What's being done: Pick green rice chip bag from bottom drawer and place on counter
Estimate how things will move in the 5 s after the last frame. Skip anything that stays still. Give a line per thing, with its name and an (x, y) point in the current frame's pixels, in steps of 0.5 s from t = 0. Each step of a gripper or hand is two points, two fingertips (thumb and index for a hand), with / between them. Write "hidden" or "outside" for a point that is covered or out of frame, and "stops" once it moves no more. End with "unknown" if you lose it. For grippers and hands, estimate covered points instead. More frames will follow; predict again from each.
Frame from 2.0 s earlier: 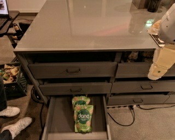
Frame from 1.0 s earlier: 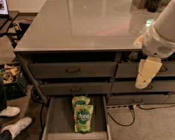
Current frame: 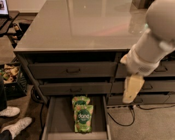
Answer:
robot gripper: (126, 102)/(121, 61) (112, 115)/(109, 79) (107, 119)/(105, 84) (101, 120)/(101, 87) (96, 119)/(97, 89) (94, 120)/(94, 91) (92, 120)/(92, 93) (92, 121)/(92, 97) (91, 122)/(91, 99) (88, 120)/(89, 100) (87, 119)/(88, 103)

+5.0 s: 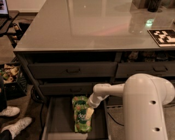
green rice chip bag: (83, 119) (83, 119) (83, 119) (83, 119) (83, 119) (83, 120) (83, 122) (82, 123) (83, 123) (81, 124) (80, 123)
robot gripper: (87, 119)/(88, 103) (87, 119)/(88, 103) (87, 118)/(88, 104) (87, 118)/(88, 104) (87, 118)/(88, 105) (87, 118)/(87, 106) (87, 117)/(87, 110) (87, 115)/(87, 112) (87, 115)/(87, 113) (86, 116)/(86, 114) (84, 119)/(85, 116)
human hand: (0, 89)/(0, 91) (3, 87)/(1, 91) (6, 88)/(3, 91) (9, 90)/(3, 93) (10, 94)/(3, 94) (8, 95)/(3, 96) (1, 93)/(2, 96) outside outside outside outside

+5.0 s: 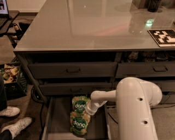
green rice chip bag: (80, 123) (81, 122) (80, 122) (80, 121) (78, 117) (76, 113) (75, 111) (73, 102) (73, 99) (72, 90) (71, 77)
robot gripper: (84, 119)/(85, 116) (83, 121)/(84, 118) (83, 121)/(83, 118) (82, 120)/(83, 117) (81, 116)/(81, 113) (79, 110)/(80, 107) (78, 108)/(79, 105) (77, 99)/(78, 96) (76, 95)/(77, 92) (76, 87)/(77, 83) (76, 73)/(77, 69)

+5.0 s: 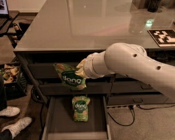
green rice chip bag: (71, 77) (72, 68) (73, 59) (74, 46) (74, 37) (75, 29) (78, 21) (78, 19) (75, 21) (74, 19) (74, 19)
robot gripper: (76, 73)/(77, 69) (77, 64)/(78, 60) (78, 55)/(79, 50) (79, 40)/(81, 35) (79, 30)/(81, 25) (81, 21)/(82, 17) (83, 12)/(85, 8) (83, 10)/(84, 6) (81, 12)/(82, 8) (79, 13)/(80, 9) (78, 15)/(79, 9)

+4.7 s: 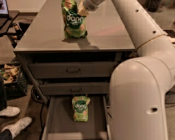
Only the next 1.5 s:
robot gripper: (78, 14)/(79, 10) (78, 15)/(79, 8) (78, 17)/(79, 7) (78, 18)/(80, 6)

